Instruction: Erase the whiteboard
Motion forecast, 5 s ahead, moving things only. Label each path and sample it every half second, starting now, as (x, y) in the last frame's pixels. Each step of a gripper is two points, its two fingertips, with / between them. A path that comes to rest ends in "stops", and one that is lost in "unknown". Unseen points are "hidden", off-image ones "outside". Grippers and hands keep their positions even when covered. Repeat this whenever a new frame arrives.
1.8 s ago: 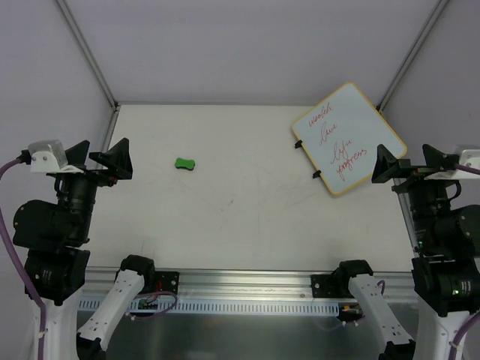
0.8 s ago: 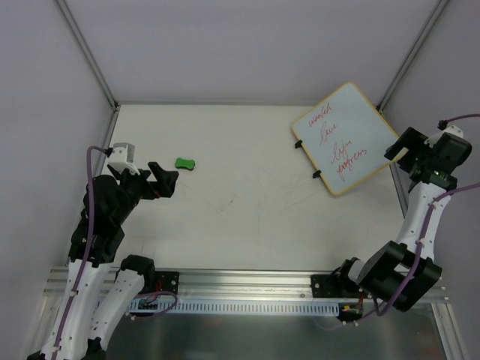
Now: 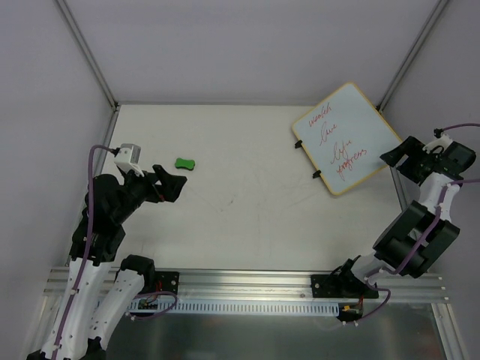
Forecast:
yellow-framed whiteboard: (346, 138) (346, 138) (346, 138) (346, 137) (347, 133) (351, 115) (319, 123) (286, 136) (279, 146) stops
robot's left gripper: (161, 174)/(185, 176) (167, 175)/(191, 176) (172, 173)/(195, 174) (174, 172)/(196, 173) (174, 172)/(196, 173) (172, 172)/(195, 173) (167, 174)/(191, 175) (160, 180)/(185, 178) (160, 180)/(185, 177) (165, 168)/(190, 164) (166, 165)/(189, 157)
robot's right gripper: (382, 156)/(398, 167) (380, 151)/(390, 157) (378, 150)/(385, 153) (377, 150)/(378, 150) (379, 146)/(379, 146) (385, 131)/(385, 131) (345, 132)/(345, 132) (317, 149)/(317, 149) (310, 156)/(310, 156) stops

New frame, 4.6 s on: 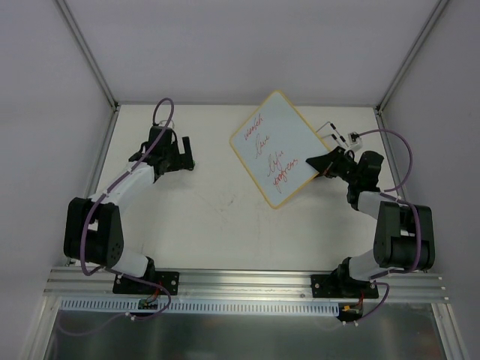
yellow-framed whiteboard: (279, 149) (277, 148) (277, 147) (277, 147) (277, 147) (276, 147) (276, 147) (264, 153) (248, 163) (245, 165) (243, 167)
green eraser: (185, 164) (185, 164) (185, 164) (185, 164) (185, 164) (185, 164) (186, 164) (199, 158) (213, 148) (215, 143) (214, 143)
robot's left gripper: (166, 165)/(191, 162) (167, 162)/(190, 154) (175, 160)/(198, 160) (175, 160)/(198, 161) (176, 162)/(198, 163) (177, 163)/(197, 164) (179, 163)/(195, 164) (189, 162)/(205, 163) (207, 144)/(223, 145) (208, 133)/(224, 129) (206, 146)/(220, 139)
robot's right gripper: (308, 159)/(308, 159) (307, 157)/(307, 157) (306, 157)/(306, 157) (306, 157)/(306, 157) (306, 157)/(306, 157) (306, 156)/(306, 156) (305, 156)/(305, 156) (297, 160)/(297, 160) (282, 167)/(282, 167) (278, 169)/(278, 169) (278, 170)/(278, 170)

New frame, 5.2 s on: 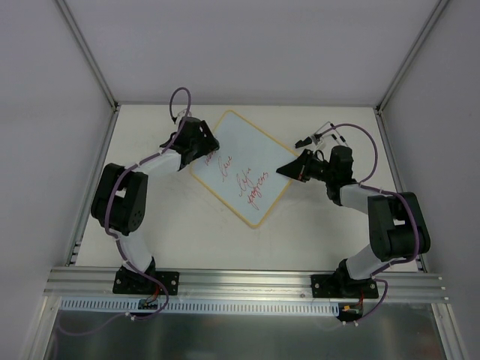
yellow-framed whiteboard: (243, 167) (243, 164) (242, 161) (241, 161) (241, 160) (244, 158) (241, 159) stops
green eraser: (211, 149) (213, 151) (220, 137) (216, 134) (206, 149) (215, 154) (215, 142) (211, 130) (203, 132) (201, 134) (208, 129)
robot's left gripper: (203, 151)/(217, 144) (202, 158)/(215, 149) (217, 135)/(230, 127) (203, 136)/(214, 126) (201, 155)/(212, 144) (213, 160)/(225, 150) (210, 143)/(222, 133) (205, 134)/(216, 123) (199, 138)/(209, 127) (195, 141)/(206, 130) (203, 133)/(214, 122)

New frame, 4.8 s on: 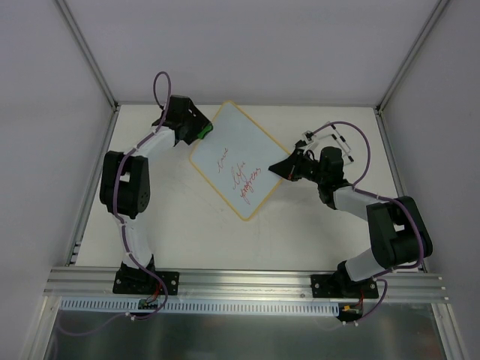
green eraser: (204, 130) (213, 127) (214, 147) (221, 153) (230, 151) (226, 149) (218, 156) (232, 160) (246, 163) (243, 160) (240, 156)
robot's left gripper: (200, 136)/(211, 124) (208, 132)/(220, 121) (208, 153)/(220, 142) (212, 165)/(223, 155) (226, 155)/(239, 146) (226, 150)/(238, 140) (208, 163)/(219, 151) (227, 167)/(239, 157) (244, 169)/(257, 160) (239, 166)/(251, 156) (234, 157)/(247, 148)

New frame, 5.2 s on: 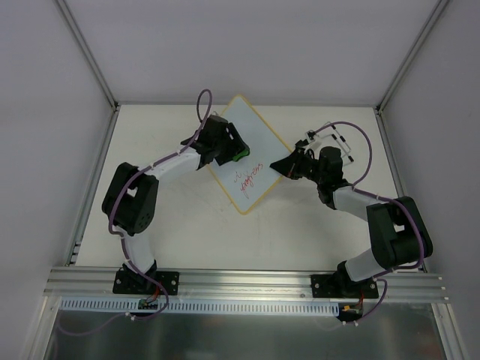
yellow-framed whiteboard: (244, 154) (244, 154) (244, 154) (244, 154) (245, 154) (245, 153) (240, 151) (234, 158) (231, 170) stops
green eraser: (240, 154) (247, 177) (247, 183) (237, 170) (241, 171) (257, 195) (255, 205) (251, 185) (250, 159) (253, 170) (249, 187)
robot's left gripper: (235, 158)/(249, 150) (242, 183)/(256, 177) (241, 188)/(255, 182) (231, 171)/(244, 163) (234, 172)/(247, 166) (252, 199)/(267, 196) (247, 211)/(261, 207) (240, 182)/(255, 180) (243, 152)/(258, 148) (246, 172)/(262, 169) (241, 190)/(257, 187)
robot's right gripper: (271, 165)/(271, 165) (271, 166)/(271, 166) (271, 166)/(271, 166) (271, 166)/(271, 166) (272, 166)/(272, 166) (273, 165)/(273, 165) (269, 165)/(269, 165) (265, 167)/(265, 167) (262, 177)/(262, 177) stops

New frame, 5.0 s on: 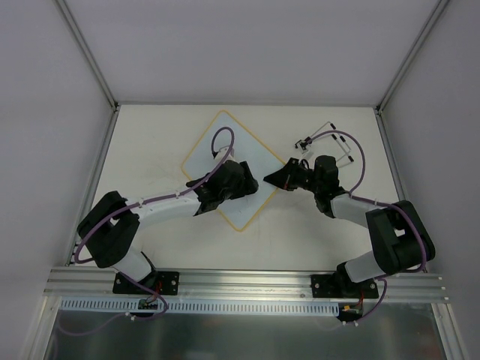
green eraser: (249, 187) (249, 184) (248, 161) (247, 190) (242, 202) (231, 208) (234, 195) (243, 188) (232, 217) (191, 204) (171, 189)
robot's left gripper: (241, 190)/(256, 186) (240, 186)/(255, 182) (240, 165)/(256, 160) (238, 195)/(254, 191) (235, 207)/(250, 202) (219, 213)/(233, 206) (229, 191)/(244, 185) (236, 191)/(251, 187) (225, 218)/(240, 214) (179, 205)/(194, 197) (163, 191)/(179, 185)

